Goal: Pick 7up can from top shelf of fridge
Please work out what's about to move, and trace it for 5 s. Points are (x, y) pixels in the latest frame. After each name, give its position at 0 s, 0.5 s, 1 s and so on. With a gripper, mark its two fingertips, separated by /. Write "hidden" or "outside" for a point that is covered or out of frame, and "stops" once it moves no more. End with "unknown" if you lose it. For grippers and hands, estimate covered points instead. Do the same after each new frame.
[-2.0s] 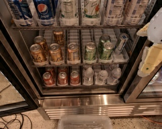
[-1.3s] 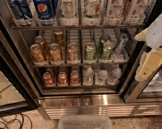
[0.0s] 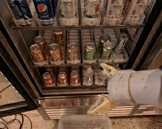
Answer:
robot gripper with yellow fingers: (88, 113)/(101, 64) (81, 106)/(97, 60) (75, 99)/(94, 56) (67, 92)/(88, 51) (58, 84)/(79, 42) (49, 76)/(73, 32) (42, 67)/(71, 21) (32, 62)/(66, 17) (28, 55)/(68, 15) (34, 53)/(74, 16) (30, 49)/(73, 14)

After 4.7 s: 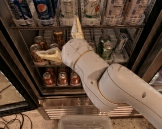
robot gripper with yellow fingers: (36, 53)/(77, 16) (28, 47)/(72, 13) (19, 41)/(67, 10) (17, 34)/(64, 6) (30, 23)/(70, 4) (43, 20)/(82, 13) (51, 18)/(89, 17) (52, 15)/(91, 17) (52, 13)/(88, 13) (53, 12)/(85, 10) (52, 12)/(83, 9)

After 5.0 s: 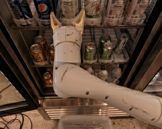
white 7up can: (69, 10) (69, 10) (69, 10) (69, 10) (69, 10) (68, 9) (68, 9) (68, 9) (69, 5) (70, 1) hidden
robot gripper with yellow fingers: (52, 12)/(83, 9) (52, 9)/(81, 5) (53, 7)/(81, 3) (55, 7)/(81, 2) (57, 7)/(78, 3) (57, 7)/(78, 3) (57, 7)/(78, 3) (57, 7)/(78, 3) outside outside outside

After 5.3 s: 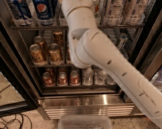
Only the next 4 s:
white 7up can: hidden (51, 3) (34, 9) (32, 15) (36, 38) (47, 72) (50, 83) (58, 76) (66, 69)
robot gripper with yellow fingers: outside outside (14, 6)/(48, 6) (12, 19)/(46, 7) (19, 47)/(51, 28) (32, 82)/(57, 60) (36, 93)/(59, 71) (45, 85)/(67, 65) (54, 77)/(75, 59)

